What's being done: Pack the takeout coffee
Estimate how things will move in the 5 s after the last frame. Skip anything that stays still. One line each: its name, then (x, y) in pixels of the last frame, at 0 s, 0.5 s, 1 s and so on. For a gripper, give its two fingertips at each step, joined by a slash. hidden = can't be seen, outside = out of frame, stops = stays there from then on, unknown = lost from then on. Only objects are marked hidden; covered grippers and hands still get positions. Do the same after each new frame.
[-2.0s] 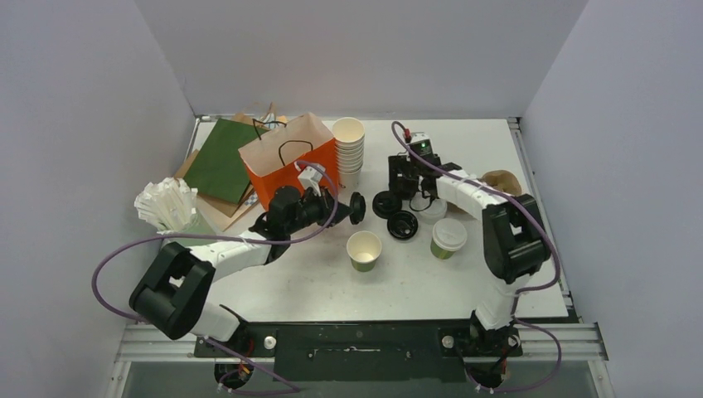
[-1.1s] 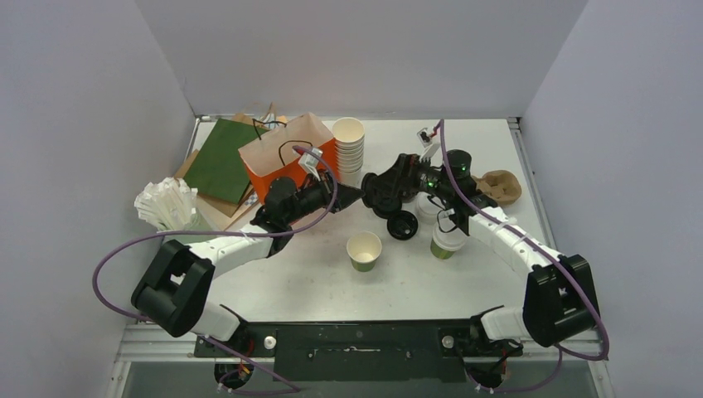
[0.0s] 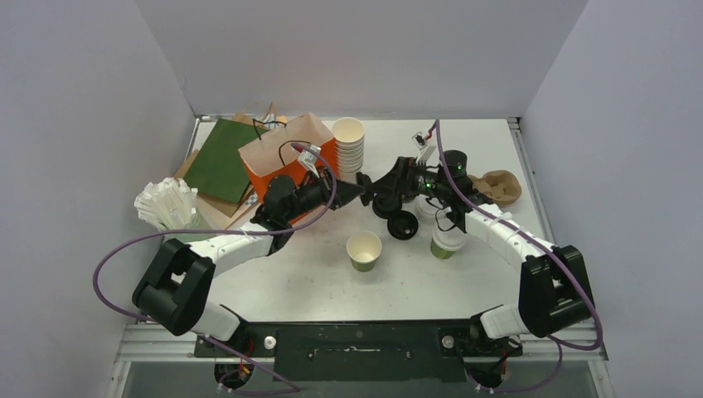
black sip lid: (402, 225) (402, 225) (402, 225) (402, 225) (402, 215) (401, 186) (373, 170) (348, 160) (346, 157) (347, 161) (354, 173)
black plastic lid: (364, 189) (344, 207) (327, 221) stops
left gripper: (364, 187)/(362, 192) (356, 198)/(350, 207) (348, 208)/(338, 220) (339, 215)/(332, 225) (336, 221)/(331, 229) (344, 223)/(337, 230) (345, 206)/(357, 222) (335, 180)/(367, 204) (327, 167)/(360, 187) (338, 166)/(359, 181) (349, 177)/(359, 184)
right gripper: (369, 185)/(377, 199) (382, 200)/(392, 209) (392, 216)/(405, 219) (390, 229)/(406, 230) (391, 224)/(407, 225) (397, 188)/(406, 196) (373, 167)/(377, 175) (348, 155)/(350, 161) (347, 153)/(349, 158) (348, 156)/(351, 162) (365, 156)/(371, 163)

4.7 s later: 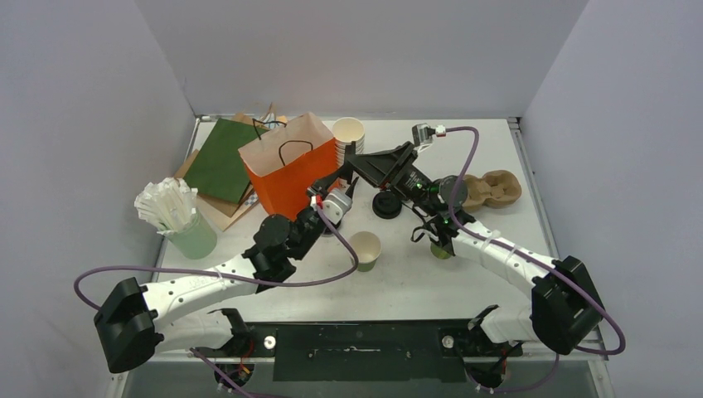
black sip lid: (349, 162) (358, 183) (368, 211) (374, 219) (371, 221) (370, 229) (367, 229) (366, 229) (370, 228) (369, 228) (364, 240)
left gripper: (345, 168)/(357, 177) (353, 185)/(362, 191) (362, 211)/(370, 216) (367, 222)/(374, 226) (364, 226)/(372, 228) (362, 232)/(370, 234) (359, 232)/(367, 234) (357, 233)/(365, 235) (354, 232)/(367, 235) (327, 231)/(350, 228) (338, 218)/(334, 231)
right gripper: (350, 157)/(353, 164) (379, 154)/(388, 162) (392, 159)/(408, 168) (390, 185)/(406, 196) (386, 196)/(398, 204) (383, 207)/(392, 214) (374, 215)/(380, 222) (371, 218)/(377, 224) (375, 216)/(379, 223) (374, 217)/(379, 224) (373, 229)/(377, 234)

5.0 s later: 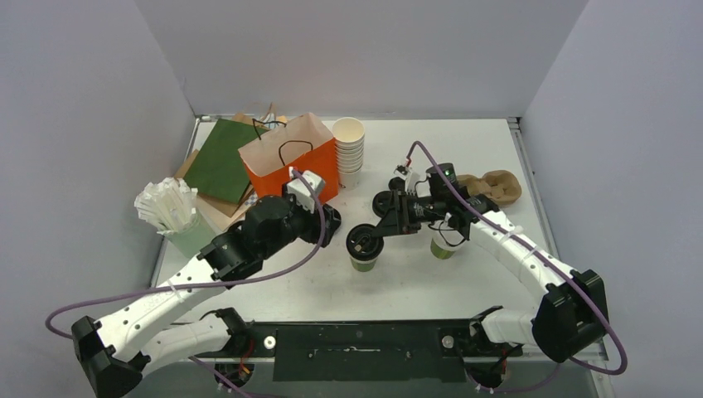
left gripper: (338, 217)/(333, 231) (341, 231)/(335, 236) (345, 233)/(340, 239) (347, 236)/(343, 242) stops
right gripper: (372, 230)/(377, 235) (369, 230)/(373, 236) (368, 229)/(372, 235) (369, 231)/(373, 237) (369, 232)/(373, 239) (370, 231)/(376, 238) (378, 235)/(383, 240) (384, 239)/(390, 242) (381, 240)/(388, 244) stops

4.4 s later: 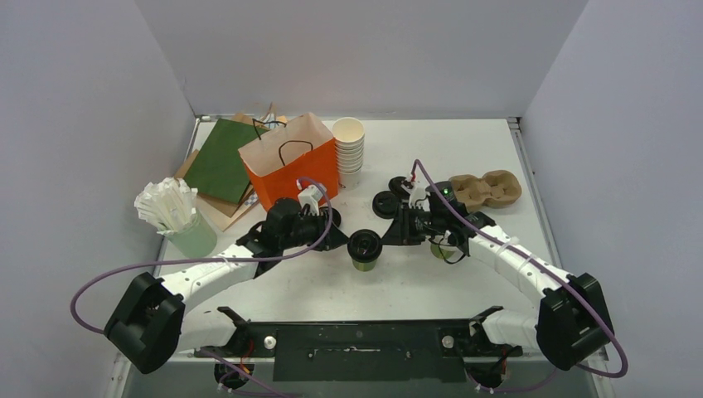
black sip lid: (365, 245) (366, 247) (367, 249) (368, 251) (369, 253) (370, 255) (371, 257) (372, 259) (374, 261) stops
right gripper: (380, 240)/(387, 245) (379, 241)/(385, 248) (379, 242)/(383, 250) (378, 243)/(381, 253) (378, 244)/(379, 256) (377, 245)/(377, 258) (376, 246)/(375, 261) (376, 247)/(373, 264) (375, 249)/(371, 266) (375, 250)/(369, 269) (374, 251)/(367, 271)

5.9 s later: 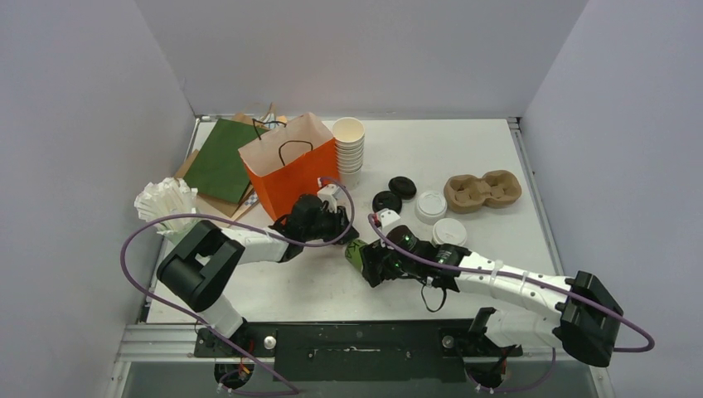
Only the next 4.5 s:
green paper cup: (360, 256) (352, 252) (351, 262) (351, 272) stops
black sip lid: (372, 264) (361, 253) (357, 263) (353, 273) (353, 266) stops
left gripper: (359, 233)/(351, 241) (353, 232)/(345, 241) (348, 230)/(341, 240) (344, 227)/(338, 240) (336, 227)/(329, 238) (327, 234)/(319, 244) (329, 242)/(321, 251) (334, 250)/(327, 257) (338, 257)/(333, 262) (339, 256)/(334, 262)
right gripper: (368, 246)/(360, 272) (355, 234)/(350, 264) (348, 243)/(352, 261) (341, 251)/(353, 258) (348, 249)/(361, 255) (361, 242)/(374, 252) (357, 244)/(371, 258) (348, 250)/(363, 267) (339, 255)/(356, 274) (341, 252)/(360, 269)

